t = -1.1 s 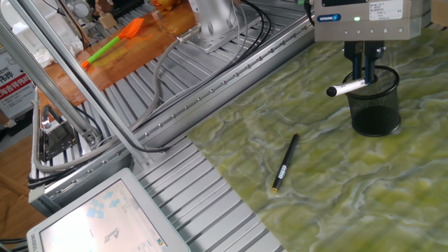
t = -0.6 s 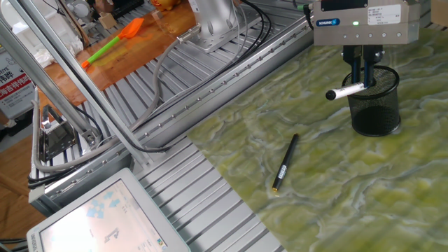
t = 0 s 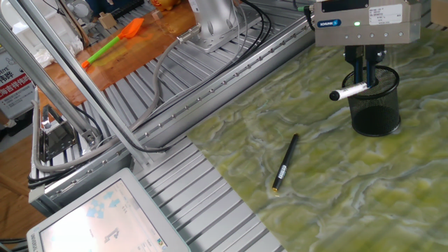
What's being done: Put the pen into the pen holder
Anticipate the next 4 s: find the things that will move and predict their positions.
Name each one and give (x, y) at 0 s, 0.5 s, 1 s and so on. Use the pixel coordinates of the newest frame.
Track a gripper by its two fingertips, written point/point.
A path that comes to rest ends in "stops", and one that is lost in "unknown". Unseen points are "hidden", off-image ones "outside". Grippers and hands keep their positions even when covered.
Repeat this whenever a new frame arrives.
white marker pen with black cap: (354, 89) (353, 88) (361, 89) (356, 88) (361, 91) (369, 97) stops
robot gripper: (358, 86)/(371, 87) (350, 81)/(380, 81) (348, 80)/(378, 80) (347, 80)/(377, 80) (346, 83)/(371, 83) (350, 83)/(367, 83) (360, 70)/(374, 71) (368, 52)/(375, 53) (379, 77)/(387, 78)

